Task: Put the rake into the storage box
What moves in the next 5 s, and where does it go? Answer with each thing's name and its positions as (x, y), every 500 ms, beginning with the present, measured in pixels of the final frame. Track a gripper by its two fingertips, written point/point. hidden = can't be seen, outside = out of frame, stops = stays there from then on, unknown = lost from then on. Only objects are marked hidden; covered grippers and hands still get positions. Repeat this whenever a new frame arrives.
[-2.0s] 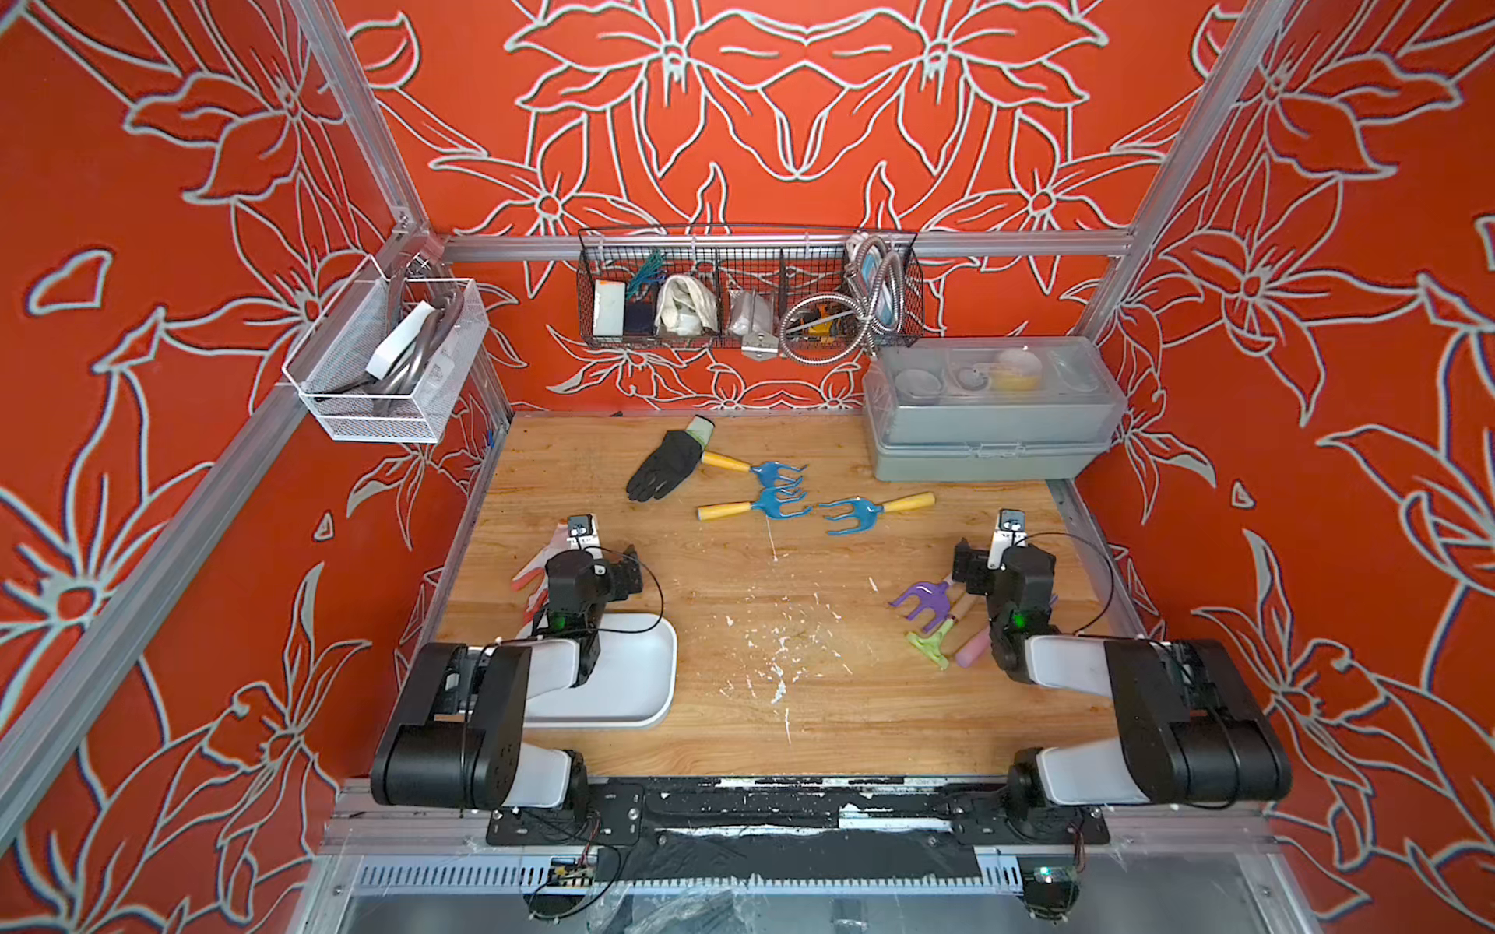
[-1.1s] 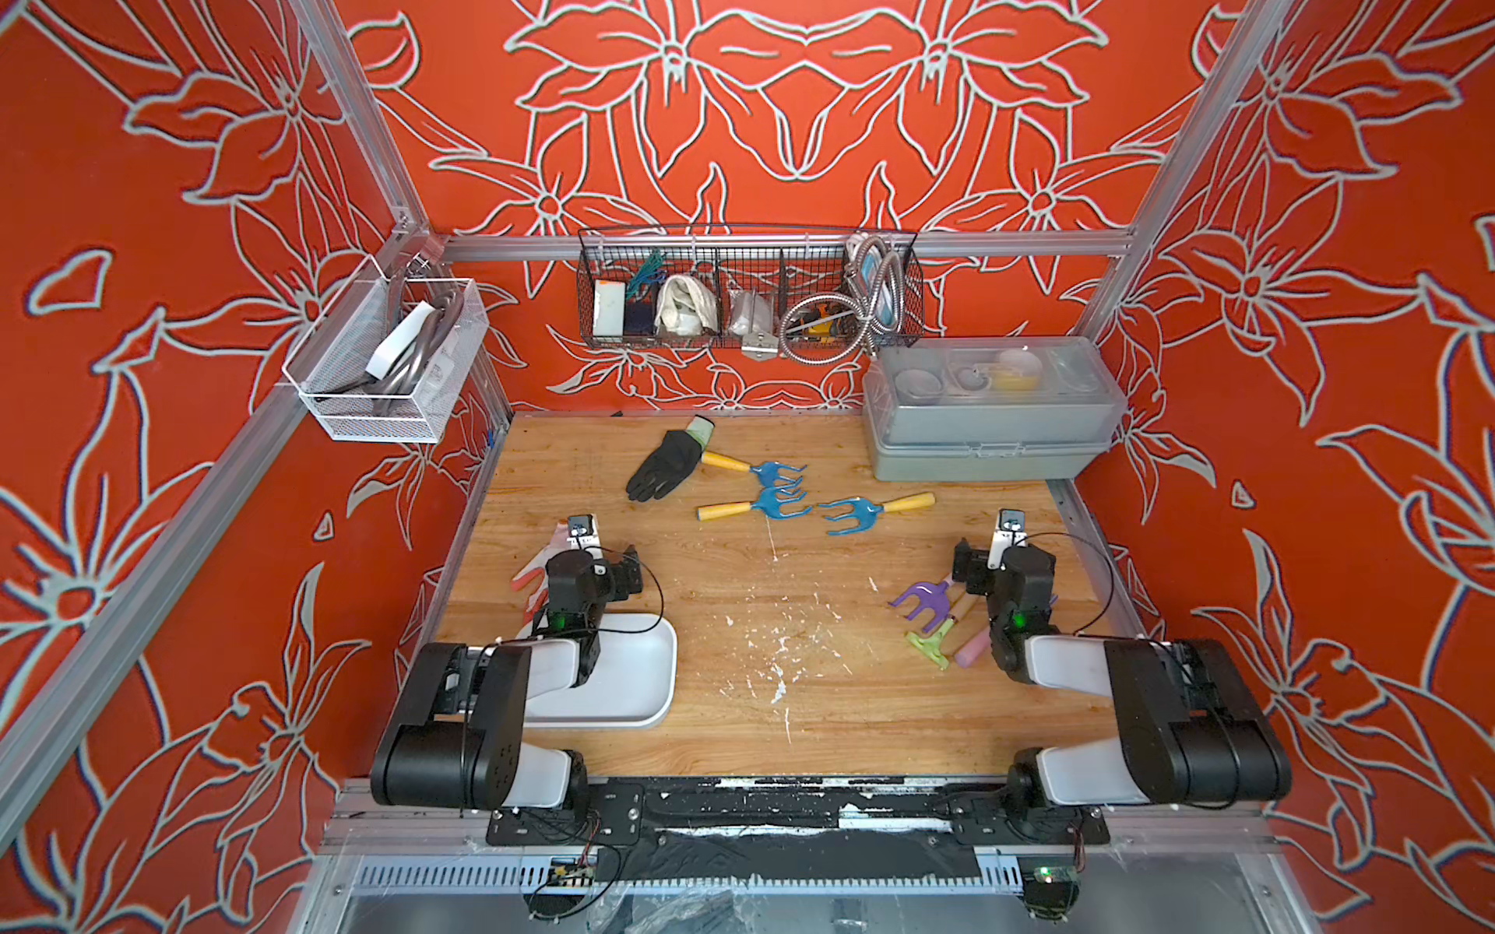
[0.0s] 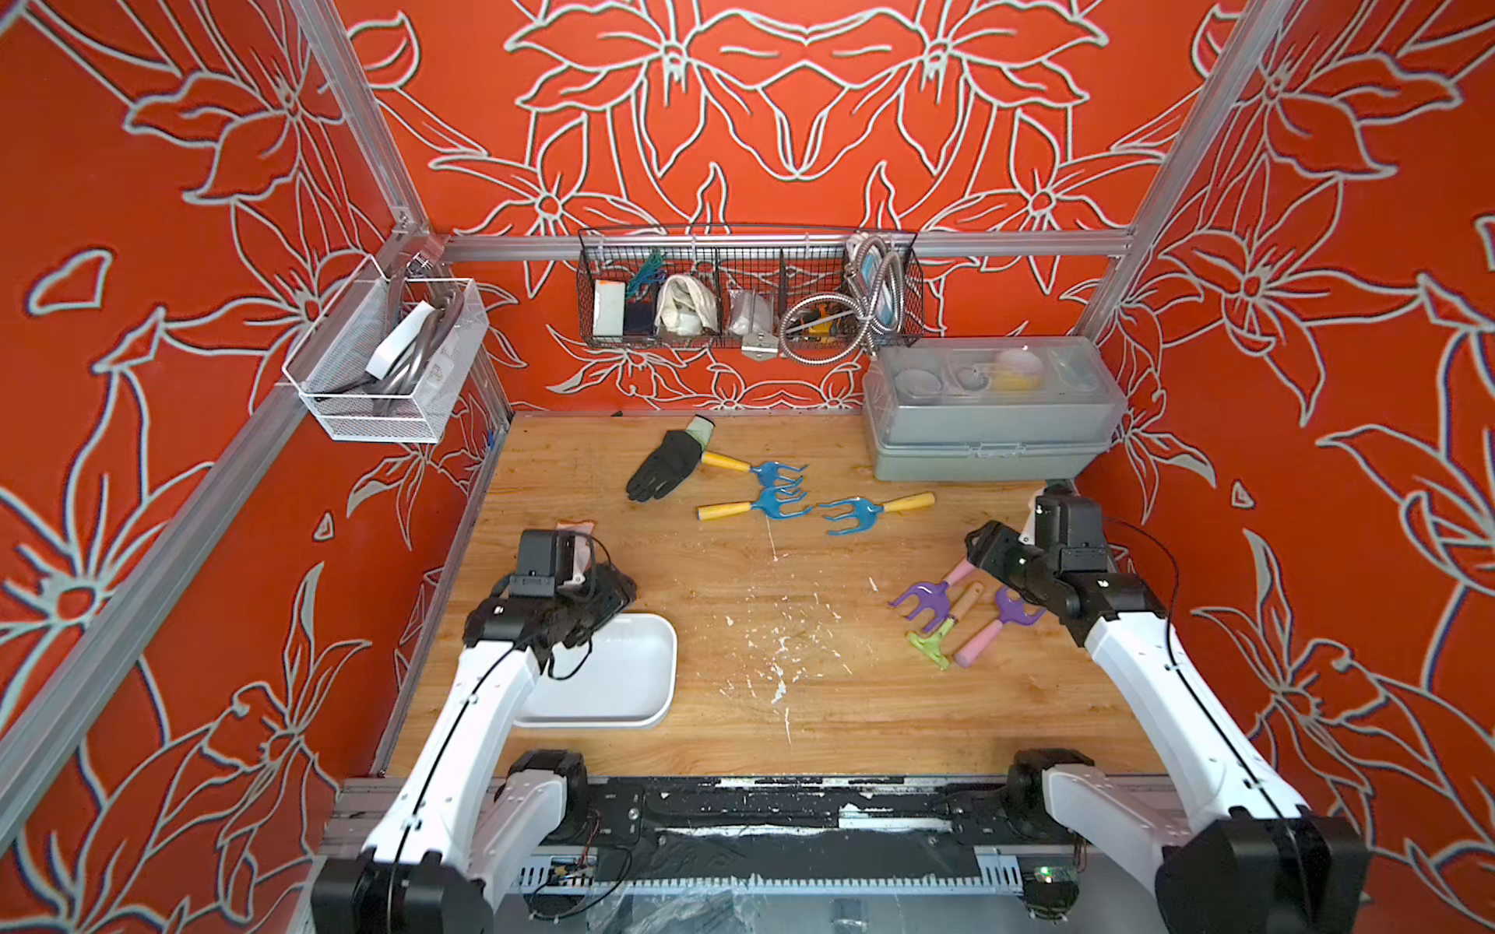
white storage box: (589, 668) (589, 668) (589, 668) (584, 666) (574, 660) (618, 648) (708, 620) (739, 614) stops
robot's left gripper: (605, 610)/(634, 584) (600, 654)/(627, 628) (596, 631)/(622, 602) (598, 622)/(618, 599) (613, 617)/(614, 615) (650, 599)/(652, 598) (757, 598)/(759, 597) (780, 608)/(802, 608) (783, 570)/(810, 569) (688, 592)/(717, 584) (672, 606)/(701, 597)
robot's right gripper: (972, 539)/(1005, 559) (882, 576)/(911, 585) (875, 576)/(909, 577) (864, 577)/(897, 575) (862, 574)/(894, 573) (878, 572)/(907, 570) (930, 561)/(958, 566) (939, 571)/(971, 579) stops

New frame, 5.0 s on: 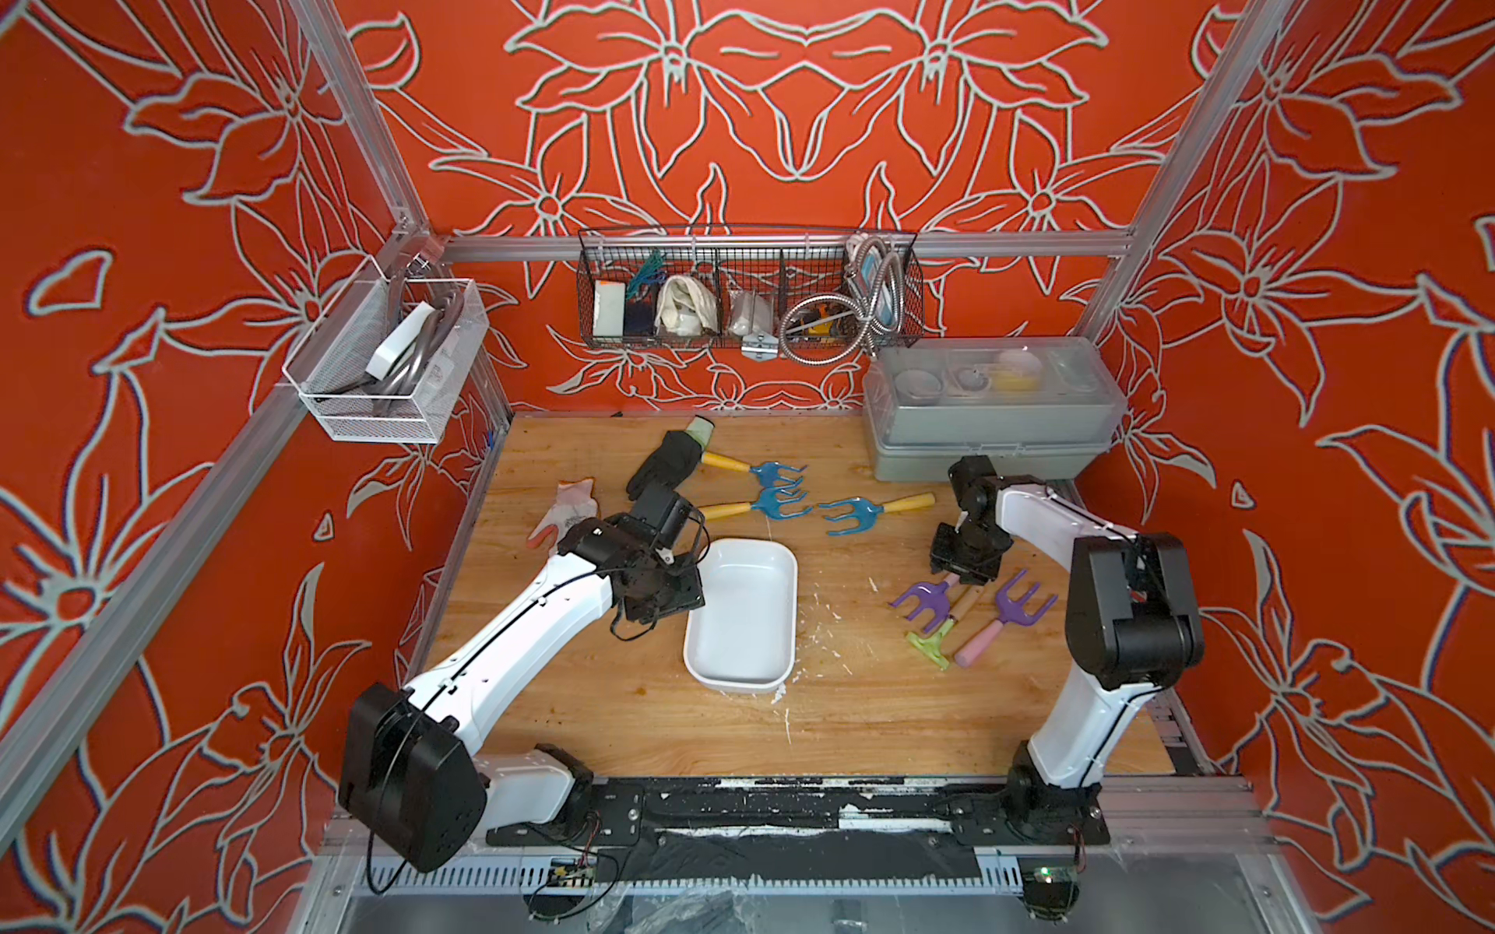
purple rake with pink handle: (939, 591) (934, 587) (923, 577) (872, 568) (781, 593) (736, 616) stops
robot's left gripper: (672, 606)/(701, 597) (671, 609)/(700, 600) (667, 613)/(696, 603) (659, 626)/(687, 615) (637, 656)/(666, 641) (622, 677)/(652, 660) (622, 681)/(652, 663) (625, 679)/(656, 662) (649, 660)/(678, 643) (690, 638)/(716, 621) (722, 633)/(748, 618)
robot's right gripper: (938, 571)/(961, 580) (935, 572)/(951, 579) (917, 563)/(923, 567) (878, 535)/(884, 540) (776, 576)/(784, 579) (729, 602)/(737, 604) (721, 596)/(732, 599) (721, 582)/(742, 585) (827, 537)/(845, 541) (932, 571)/(958, 582) (958, 597)/(980, 609)

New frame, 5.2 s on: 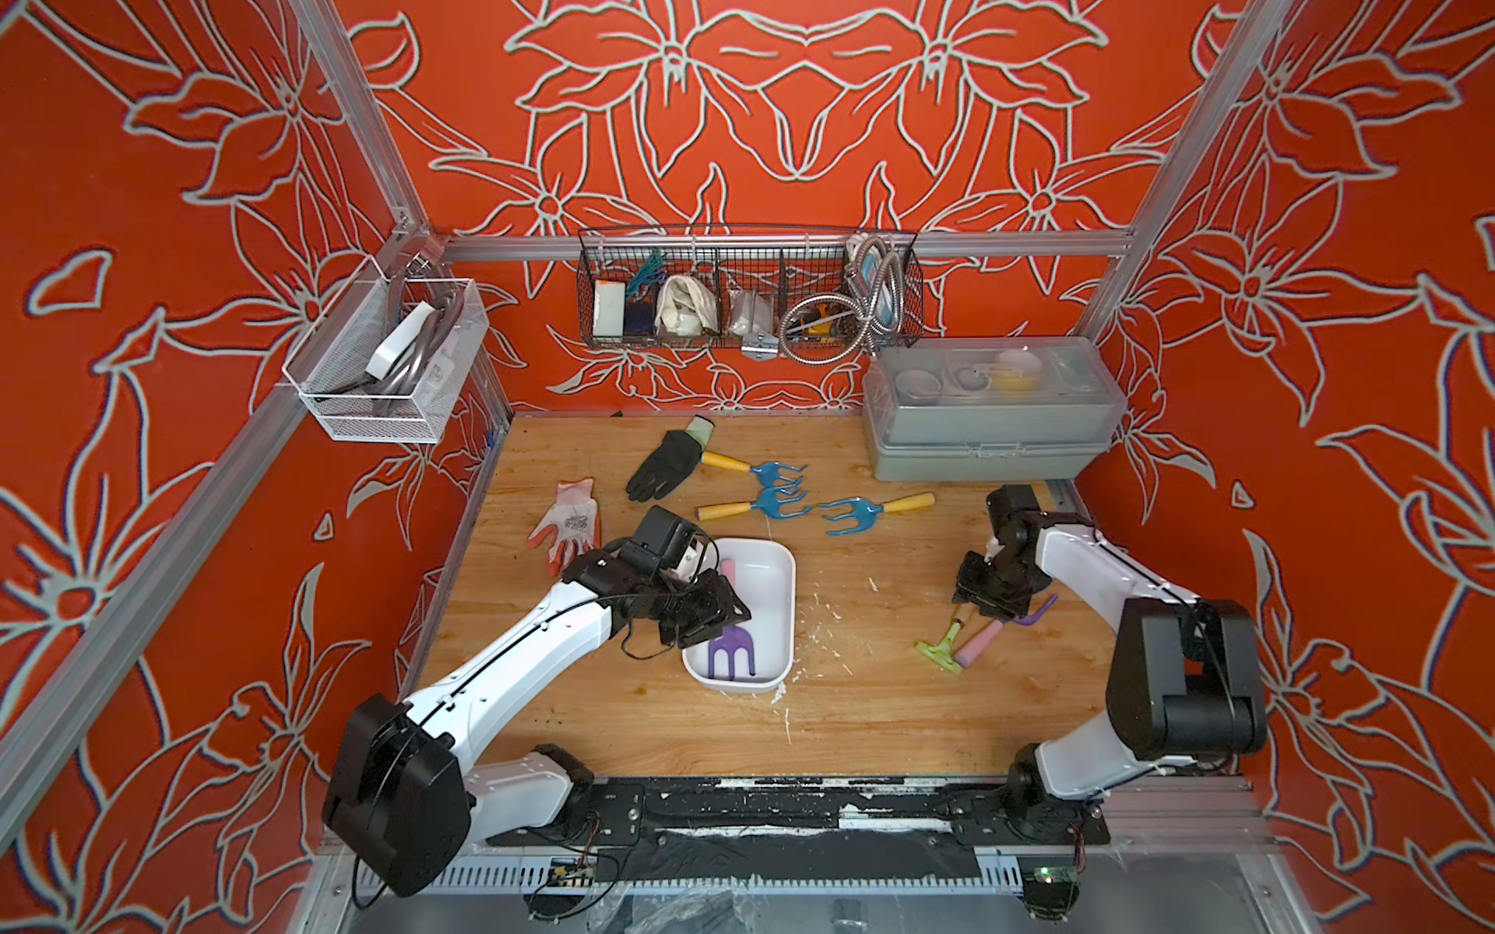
green rake with wooden handle: (951, 630) (951, 630) (930, 626) (883, 592) (834, 572) (784, 601) (765, 609) (759, 619) stops
robot's left gripper: (724, 631)/(749, 616) (724, 632)/(750, 618) (720, 632)/(746, 617) (710, 628)/(736, 612) (681, 628)/(707, 611) (663, 647)/(689, 628) (658, 654)/(685, 636) (655, 655)/(682, 635) (655, 655)/(682, 635) (654, 654)/(681, 635) (669, 634)/(696, 616)
robot's right gripper: (958, 601)/(980, 612) (953, 606)/(972, 615) (934, 600)/(944, 606) (903, 558)/(912, 564) (828, 534)/(838, 538) (773, 577)/(784, 580) (757, 575)/(768, 578) (751, 578)/(765, 581) (754, 573)/(772, 576) (801, 533)/(817, 534) (916, 555)/(939, 565)

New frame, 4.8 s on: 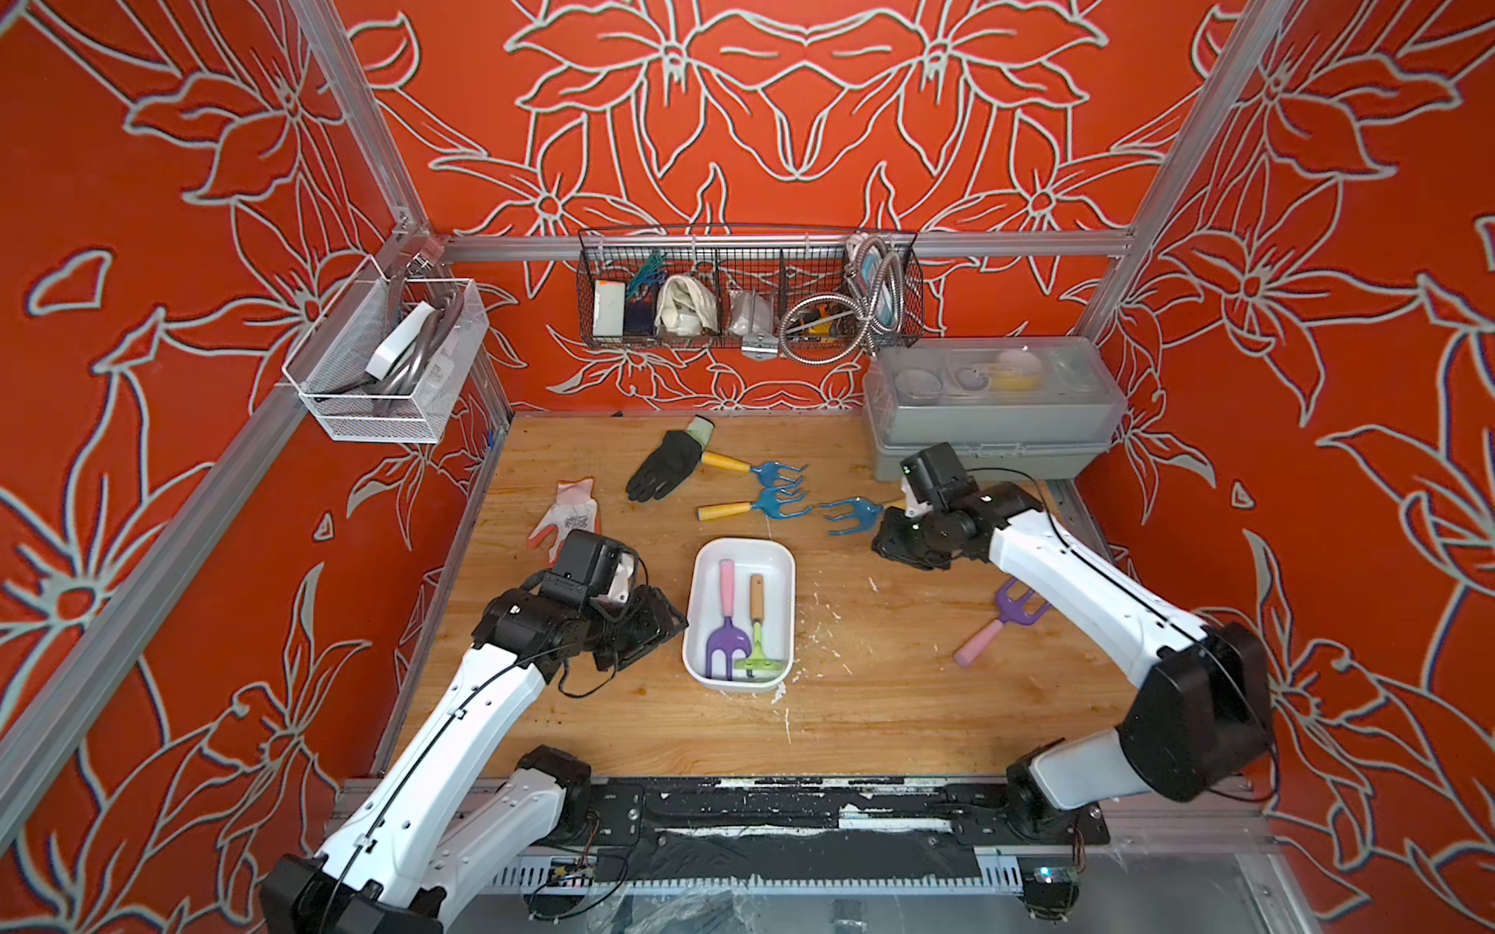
purple rake with pink handle: (1002, 619) (1002, 619) (1002, 619) (1000, 615) (987, 605) (938, 589) (861, 565) (785, 558) (736, 588) (726, 595) (730, 607)
robot's left gripper: (659, 641)/(686, 623) (690, 624)/(715, 606) (721, 628)/(746, 613) (719, 630)/(745, 614) (713, 632)/(740, 617) (700, 628)/(726, 611) (671, 631)/(694, 611) (659, 626)/(679, 602) (653, 630)/(673, 606) (649, 653)/(669, 628) (648, 656)/(669, 631)
robot's right gripper: (875, 547)/(892, 553) (958, 586)/(987, 604) (975, 618)/(999, 636) (971, 633)/(988, 646) (971, 626)/(980, 634) (931, 613)/(940, 619) (851, 584)/(861, 589) (780, 584)/(790, 588) (732, 613)/(742, 617) (720, 622)/(730, 626) (710, 611)/(732, 618)

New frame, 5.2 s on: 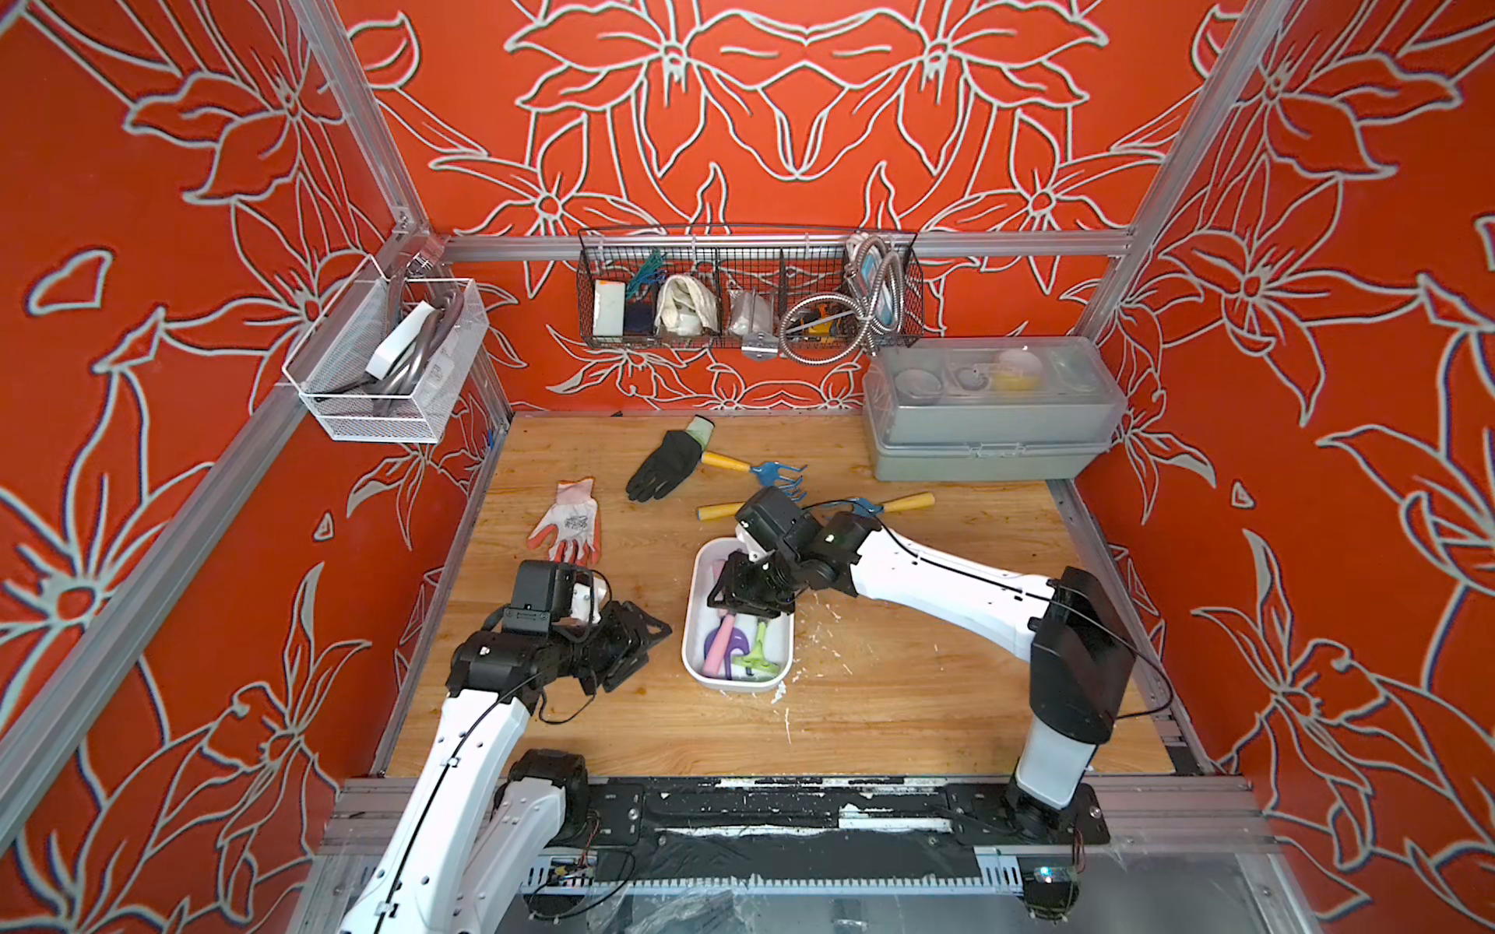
blue rake with yellow handle: (876, 511) (876, 511) (876, 511) (876, 511) (876, 511) (876, 511) (876, 513) (884, 532) (898, 565) (897, 608) (885, 653)
robot's left gripper: (648, 656)/(669, 630) (648, 651)/(668, 626) (647, 660)/(668, 635) (652, 643)/(672, 616) (657, 590)/(678, 567) (658, 575)/(679, 553) (659, 574)/(679, 552) (655, 579)/(676, 557) (643, 618)/(665, 596) (641, 661)/(663, 638) (645, 657)/(668, 633)
robot's right gripper: (713, 603)/(733, 608) (778, 534)/(804, 534) (900, 524)/(929, 536) (905, 510)/(927, 525) (889, 486)/(905, 504) (892, 489)/(904, 508) (893, 497)/(901, 513) (900, 518)/(904, 528) (911, 548)/(917, 556) (898, 587)/(907, 591) (876, 622)/(897, 626)

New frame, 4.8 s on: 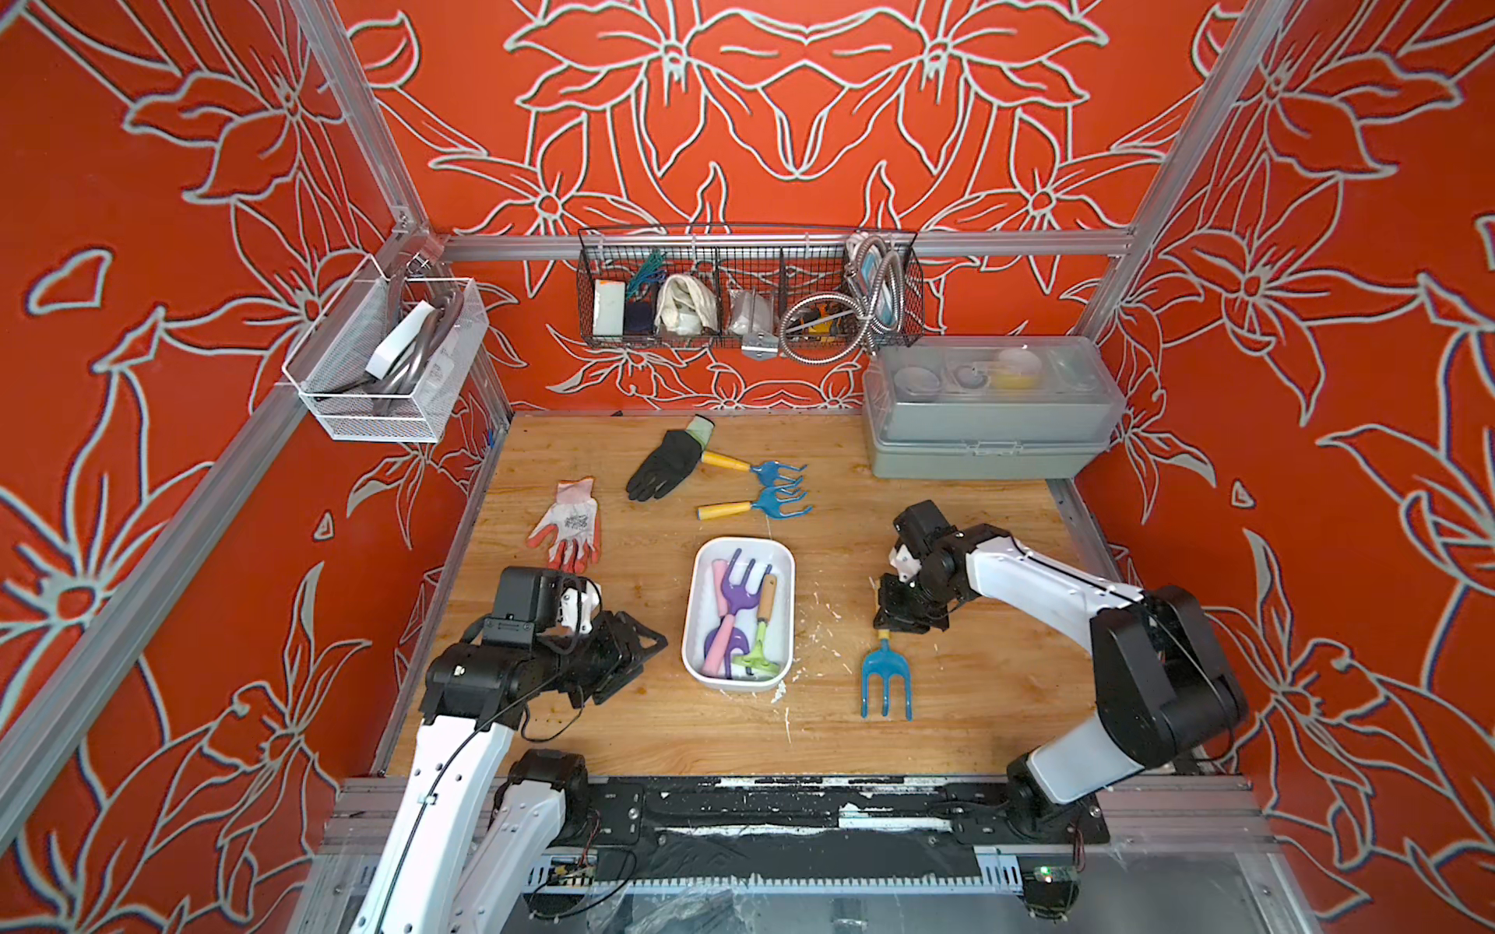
blue rake with yellow handle: (885, 651) (884, 656) (886, 657) (891, 642) (866, 614) (785, 608) (757, 607) (746, 620) stops
robot's left gripper: (644, 666)/(666, 642) (648, 646)/(670, 623) (650, 639)/(672, 616) (659, 634)/(682, 613) (704, 636)/(730, 621) (692, 644)/(719, 629) (670, 653)/(699, 638) (666, 659)/(695, 643) (665, 652)/(695, 636) (660, 639)/(689, 624) (689, 582)/(720, 573)
robot's right gripper: (880, 625)/(889, 628) (882, 623)/(899, 626) (878, 638)/(892, 640) (885, 619)/(894, 620) (860, 588)/(869, 589) (780, 584)/(789, 584) (746, 581)/(755, 582) (750, 587)/(766, 589) (769, 551)/(786, 553) (843, 562)/(867, 564) (906, 611)/(931, 608)

